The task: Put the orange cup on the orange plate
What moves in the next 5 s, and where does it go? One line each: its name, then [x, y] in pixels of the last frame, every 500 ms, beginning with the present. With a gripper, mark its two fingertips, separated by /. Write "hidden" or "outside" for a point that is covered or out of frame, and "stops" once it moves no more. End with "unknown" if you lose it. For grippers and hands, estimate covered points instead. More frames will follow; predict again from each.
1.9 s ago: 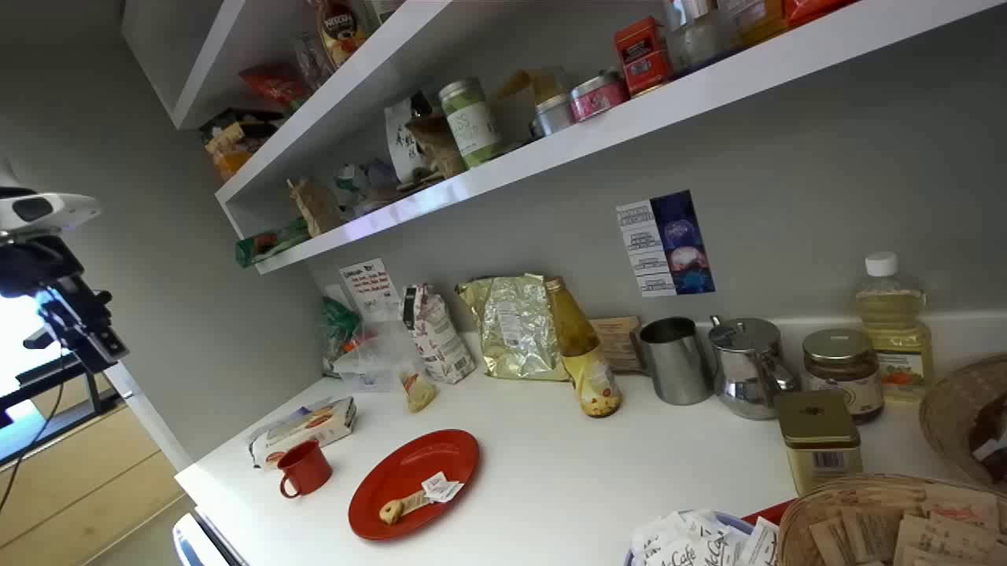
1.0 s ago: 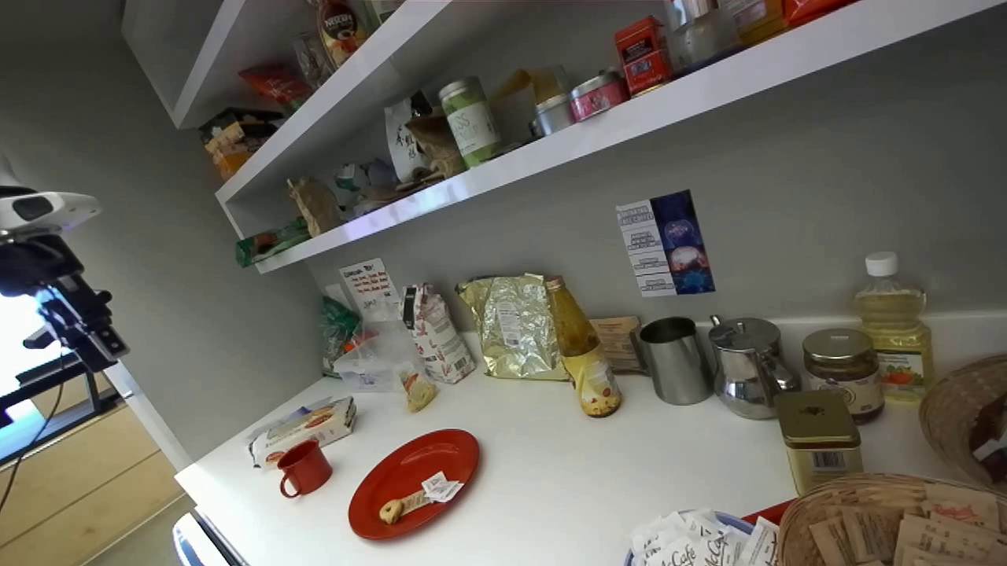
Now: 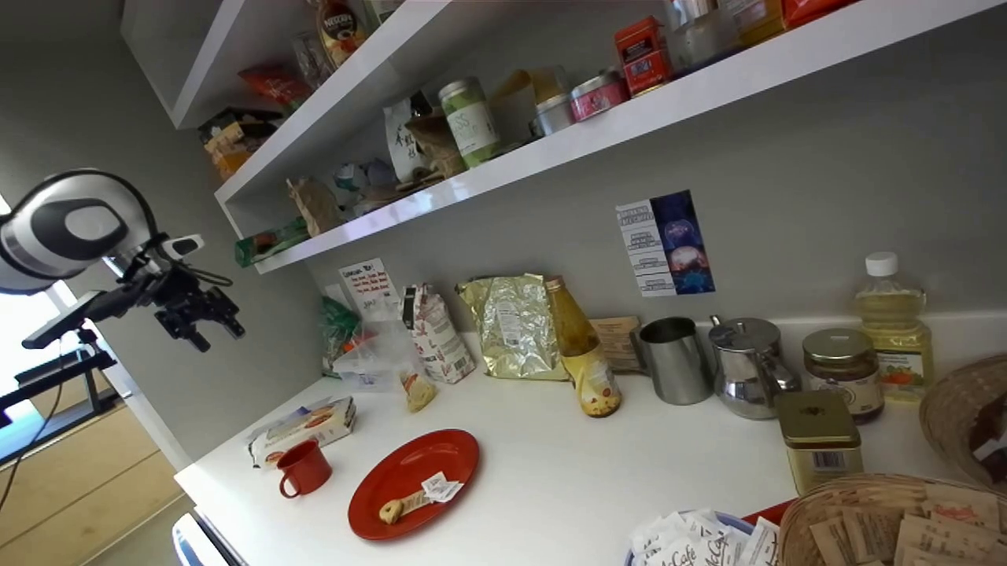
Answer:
gripper: [243, 340]/[211, 351] [269, 402]/[239, 408] [264, 420]/[237, 426] [279, 411]/[256, 416] [304, 421]/[285, 422] [356, 434]/[335, 431] [323, 431]/[299, 430] [301, 444]/[275, 445] [303, 449]/[280, 447] [311, 458]/[290, 455] [322, 466]/[301, 461]

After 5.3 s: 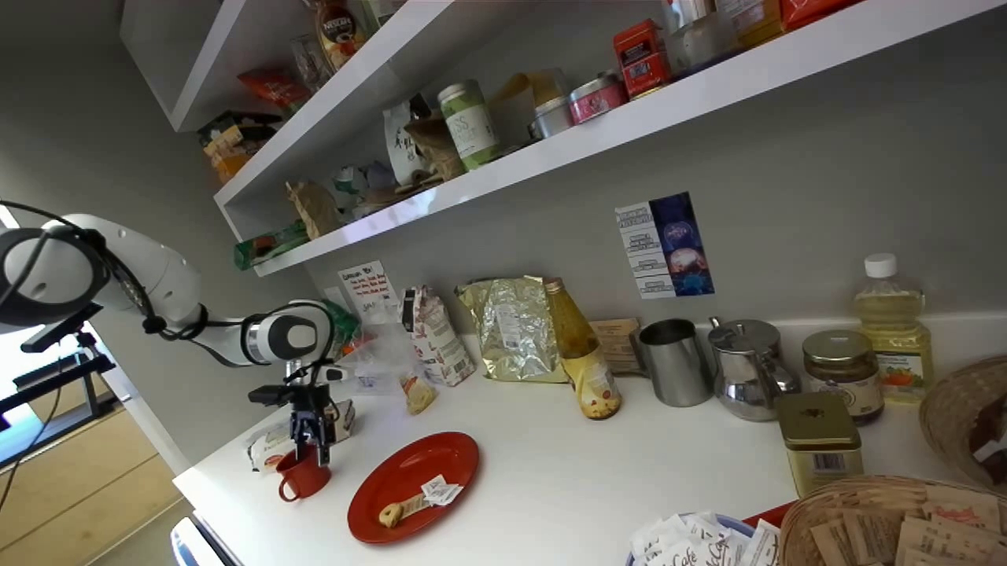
orange-red cup with handle: [305, 469] [308, 471] [311, 471] [323, 457] [334, 442] [344, 444] [353, 451] [370, 452] [383, 459] stops
gripper: [324, 466]/[304, 461] [318, 476]/[307, 473] [319, 469]/[318, 469] [341, 426]/[339, 425] [340, 429]/[339, 428] [344, 455]/[343, 454] [355, 455]/[354, 454] [372, 454]/[371, 453] [387, 460]/[386, 459] [388, 469]/[386, 468] [386, 473]/[378, 467]

